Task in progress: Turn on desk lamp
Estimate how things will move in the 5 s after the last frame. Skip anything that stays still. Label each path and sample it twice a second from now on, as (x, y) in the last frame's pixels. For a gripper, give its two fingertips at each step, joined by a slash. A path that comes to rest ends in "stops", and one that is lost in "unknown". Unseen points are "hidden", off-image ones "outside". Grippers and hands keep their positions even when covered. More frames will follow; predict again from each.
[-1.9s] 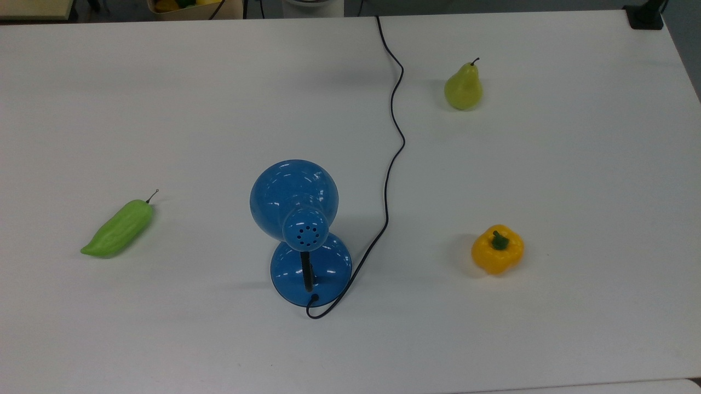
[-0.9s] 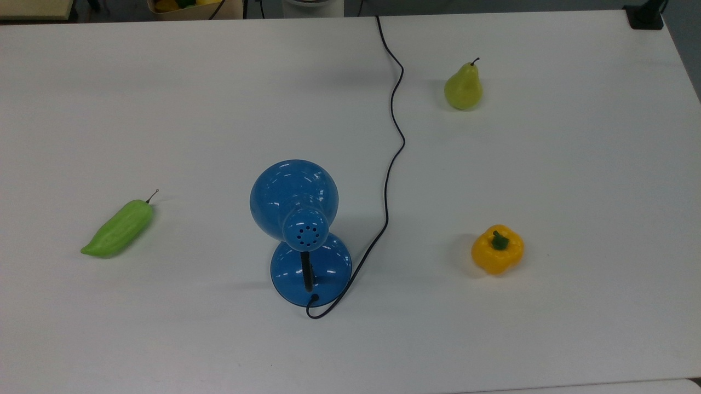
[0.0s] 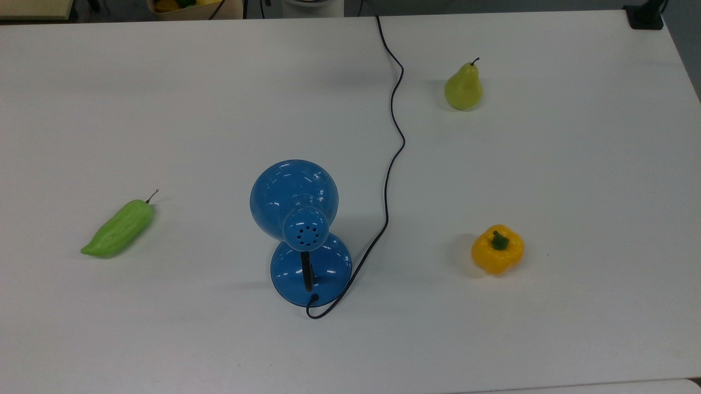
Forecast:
black two-finger gripper: (269, 4)/(321, 1) (279, 8)/(308, 5) (288, 11)/(299, 10) (295, 21)/(300, 21) (298, 52)/(303, 51) (297, 94)/(302, 94) (297, 129)/(302, 128) (294, 165)/(300, 165) (293, 192)/(299, 192) (302, 210)/(308, 210) (308, 226)/(314, 226)

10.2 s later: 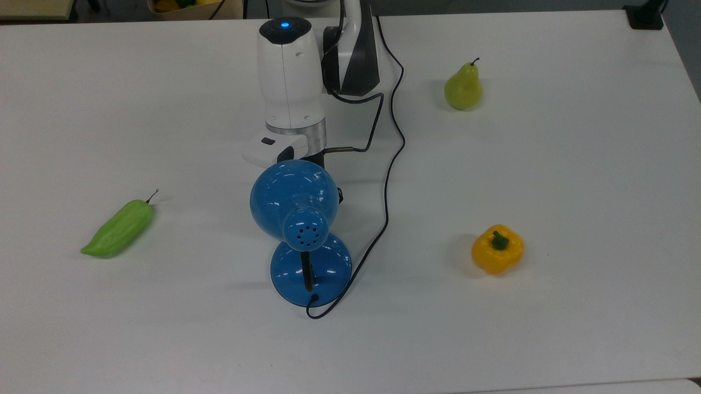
black two-finger gripper: (308, 238)/(313, 238) (309, 239)/(314, 239) (309, 239)/(314, 239) (309, 240)/(314, 240) (310, 241)/(315, 241) (310, 243)/(315, 243) (310, 244)/(315, 244) (306, 238)/(318, 237) (289, 199)/(328, 194) (274, 111)/(332, 105) (271, 31)/(335, 36)

